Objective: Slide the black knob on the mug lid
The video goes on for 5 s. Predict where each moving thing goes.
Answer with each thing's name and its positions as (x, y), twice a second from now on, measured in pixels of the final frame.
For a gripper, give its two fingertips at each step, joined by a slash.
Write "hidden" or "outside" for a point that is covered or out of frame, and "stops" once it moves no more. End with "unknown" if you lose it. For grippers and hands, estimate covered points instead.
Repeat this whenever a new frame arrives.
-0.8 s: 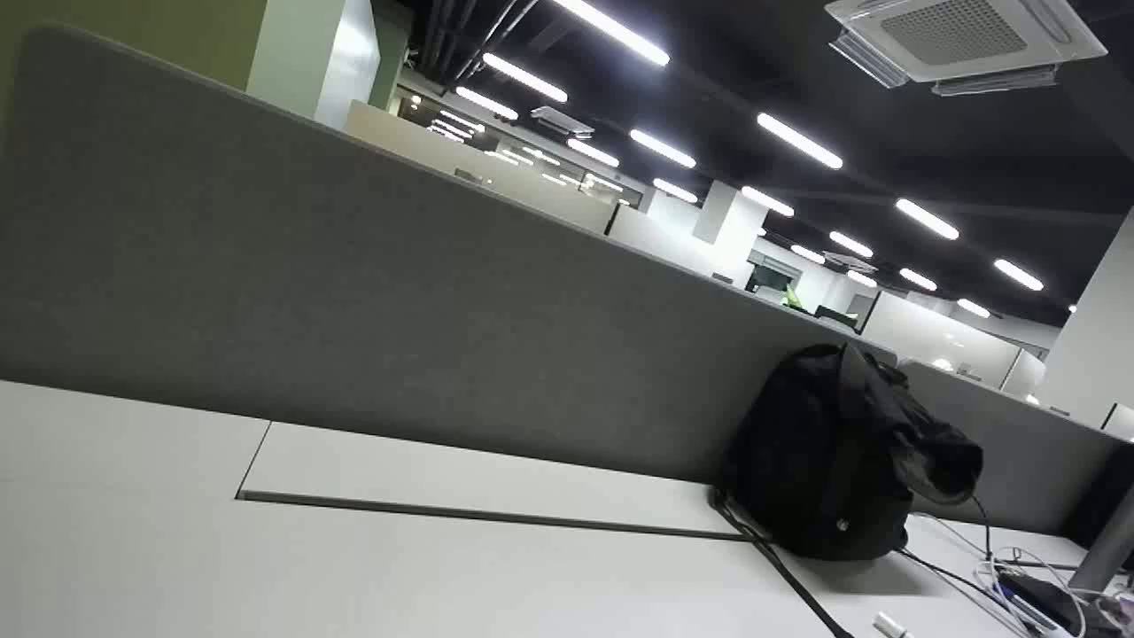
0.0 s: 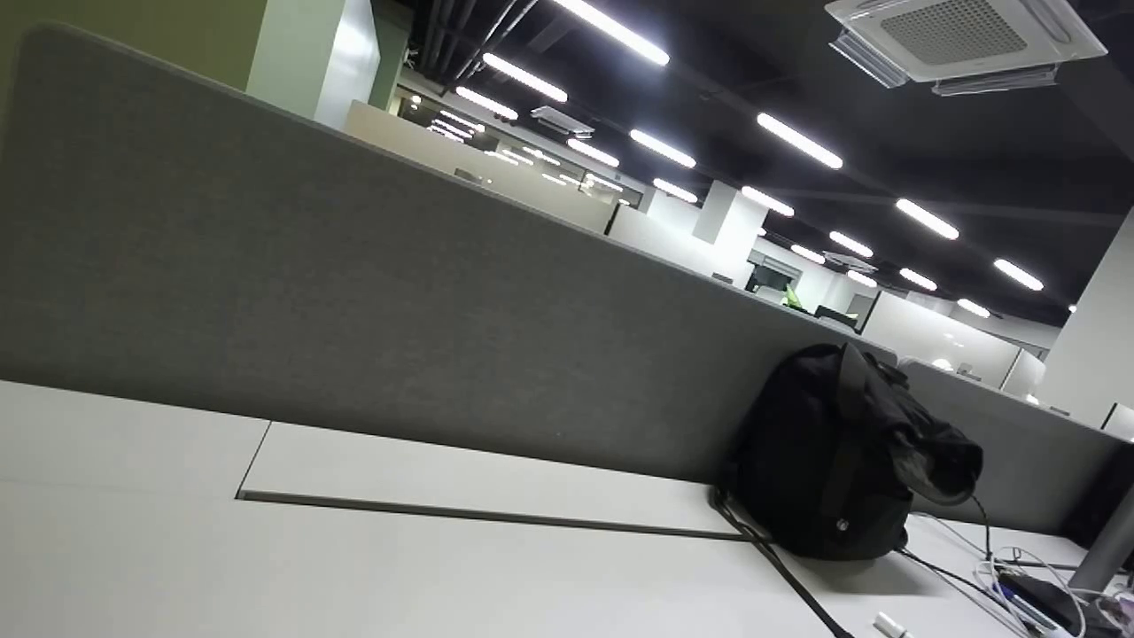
black robot gripper: outside outside (1031, 477)/(1099, 512) (997, 493)/(1066, 515) (997, 514)/(1055, 528) (1012, 532)/(1040, 540) (994, 565)/(1008, 571) (978, 587)/(987, 592) (975, 591)/(983, 597) (967, 601)/(976, 606) (955, 618)/(965, 620)

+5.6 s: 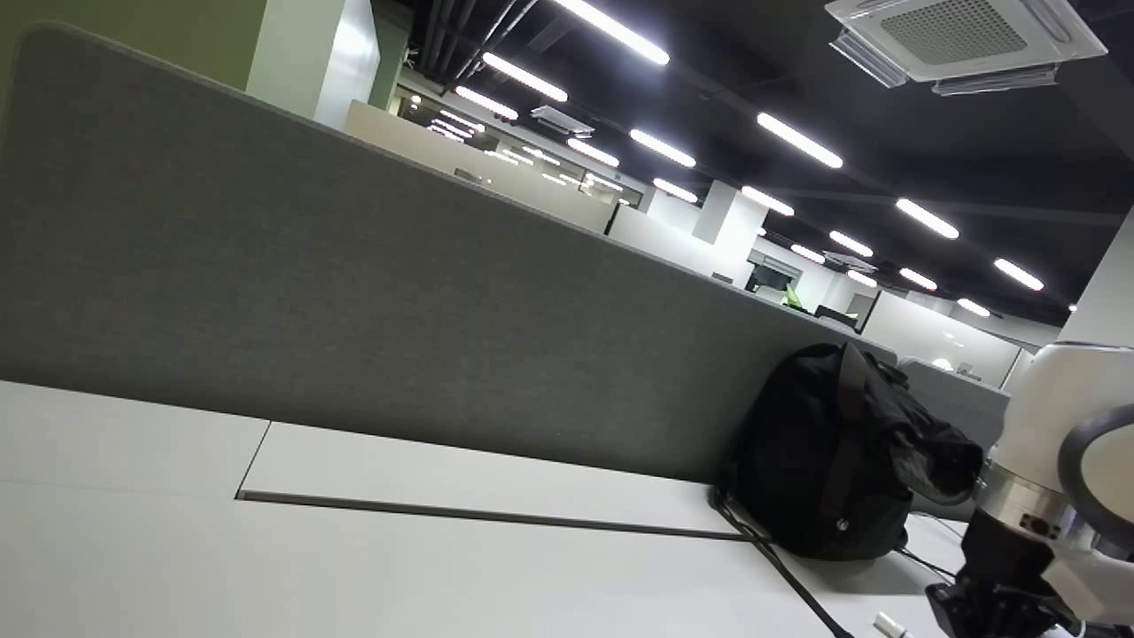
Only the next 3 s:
black robot gripper: (941, 636)/(952, 636) (935, 636)/(945, 636) (928, 636)/(938, 636) (947, 632)/(960, 633) (953, 546)/(981, 557) (979, 494)/(1022, 514) (1006, 487)/(1061, 512)

